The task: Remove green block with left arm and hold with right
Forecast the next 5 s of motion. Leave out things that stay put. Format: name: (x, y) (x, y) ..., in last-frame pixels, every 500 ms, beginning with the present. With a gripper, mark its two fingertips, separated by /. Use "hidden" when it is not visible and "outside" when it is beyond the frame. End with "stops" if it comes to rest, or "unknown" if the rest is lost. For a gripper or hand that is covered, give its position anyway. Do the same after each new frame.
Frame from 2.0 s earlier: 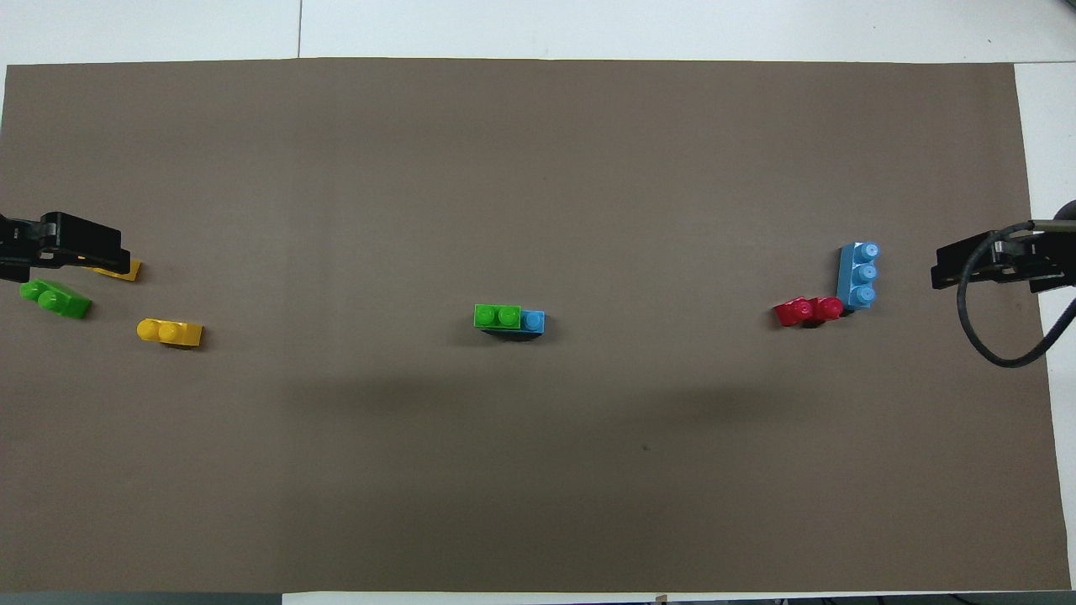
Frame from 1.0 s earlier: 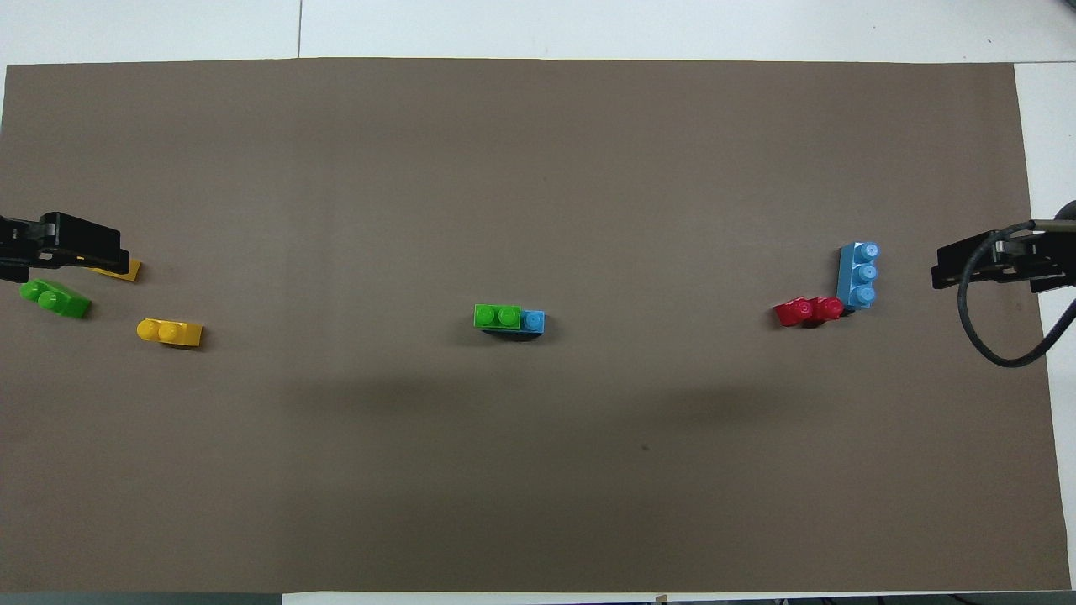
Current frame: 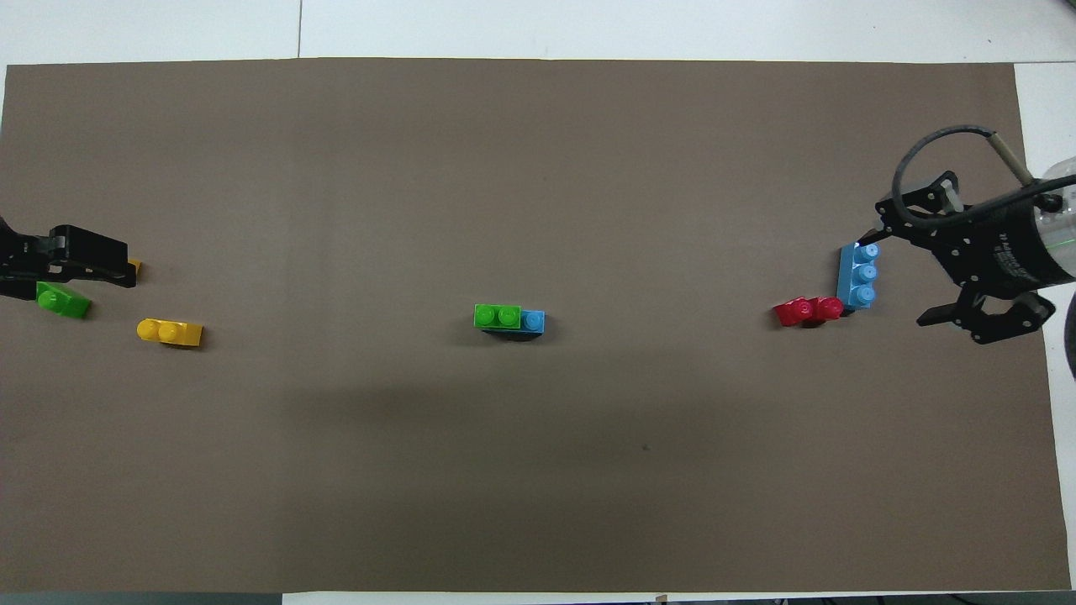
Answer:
robot's left gripper: (123, 274)/(29, 287) (163, 285)/(76, 326) (216, 293)/(145, 357) (315, 302)/(279, 383) (407, 323)/(395, 404) (448, 313)/(446, 387) (463, 303)/(467, 373) (473, 292)/(478, 359) (475, 281)/(482, 345) (477, 274)/(485, 336) (476, 275)/(484, 336)
robot's right gripper: (921, 314)/(865, 242) (773, 333)/(747, 253) (694, 344)/(685, 267) (621, 358)/(616, 286) (588, 356)/(587, 287) (570, 363)/(570, 297) (564, 356)/(566, 292) (552, 354)/(555, 294) (538, 355)/(540, 295) (535, 357)/(538, 299) (533, 350)/(537, 304)

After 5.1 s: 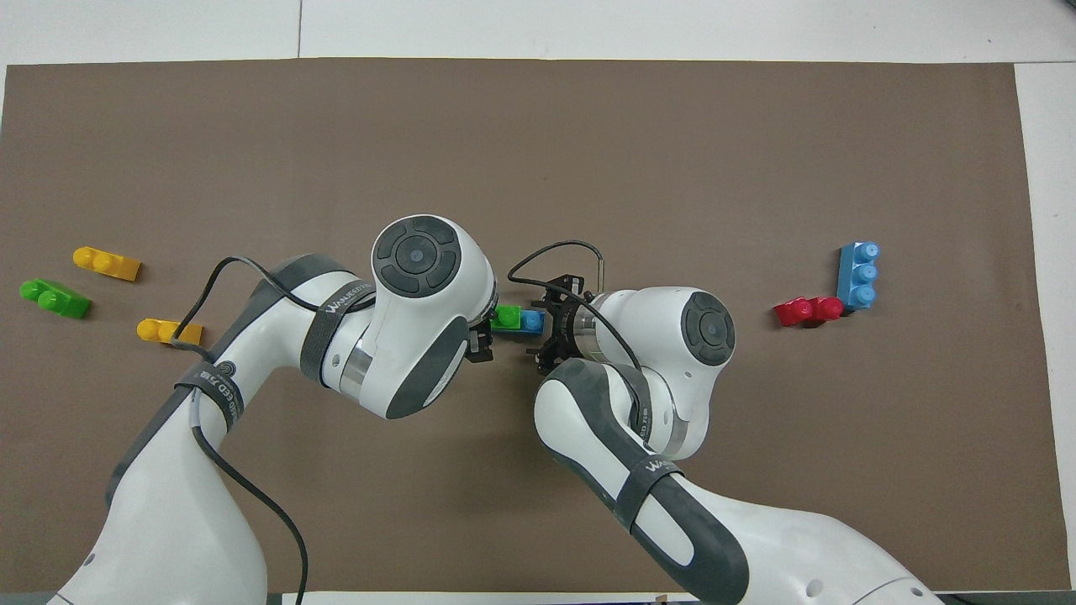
green block: (498, 318) (499, 314) (499, 314) (496, 316) (492, 313) (457, 302) (401, 293) (315, 273) (237, 264) (210, 257) (203, 251)
long blue block: (511, 323) (510, 320) (509, 319) (504, 321) (503, 319) (507, 316) (543, 288) (649, 254) (738, 240) (762, 244) (776, 249)
robot's left gripper: (476, 275)/(484, 336) (478, 277)/(485, 338) (479, 279)/(487, 339) (490, 300)/(494, 332) (489, 301)/(491, 325) (456, 291)/(458, 316) (398, 279)/(394, 304) (312, 259)/(302, 282) (235, 247)/(224, 270) (193, 237)/(182, 259) (202, 234)/(190, 254)
robot's right gripper: (533, 348)/(537, 306) (532, 334)/(535, 310) (531, 332)/(534, 311) (526, 333)/(530, 311) (526, 331)/(529, 310) (525, 331)/(528, 309) (566, 298)/(566, 275) (675, 262)/(671, 238) (757, 247)/(753, 224) (787, 250)/(784, 228) (797, 258)/(794, 236)

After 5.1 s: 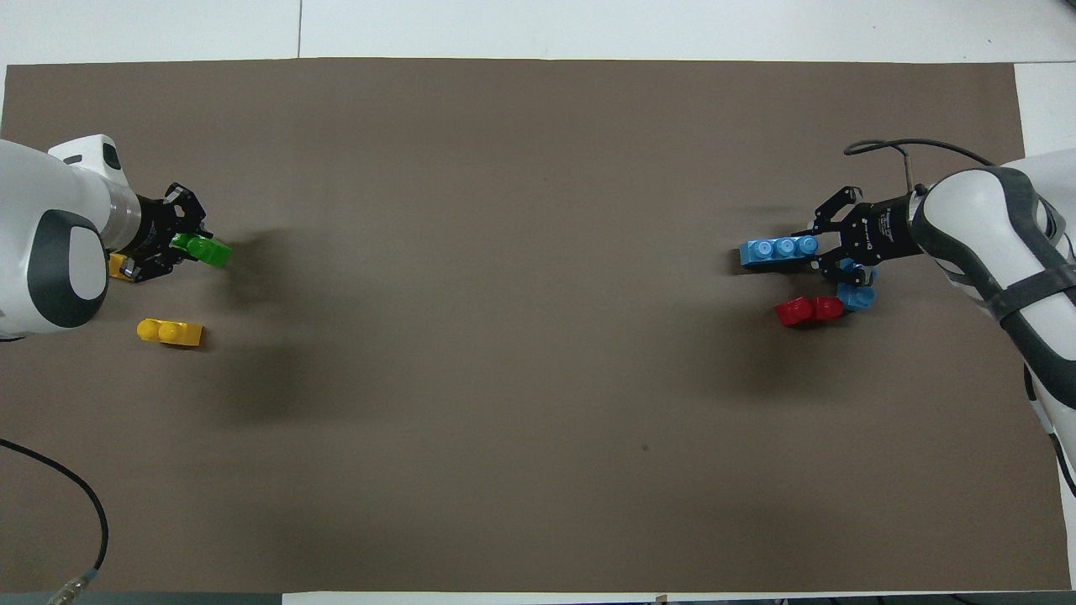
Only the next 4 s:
robot's left gripper: (202, 233)/(190, 252) (197, 232)/(185, 251) (195, 235)/(182, 253) (197, 217)/(161, 261) (171, 203)/(125, 250) (148, 215)/(77, 248) (157, 264)/(68, 287) (138, 292)/(42, 304) (139, 285)/(48, 303)
robot's right gripper: (797, 259)/(794, 238) (796, 271)/(791, 238) (813, 271)/(805, 210) (864, 271)/(843, 203) (922, 295)/(860, 244) (1009, 271)/(917, 268) (1025, 271)/(931, 273) (1021, 278)/(928, 276) (1022, 282)/(929, 280)

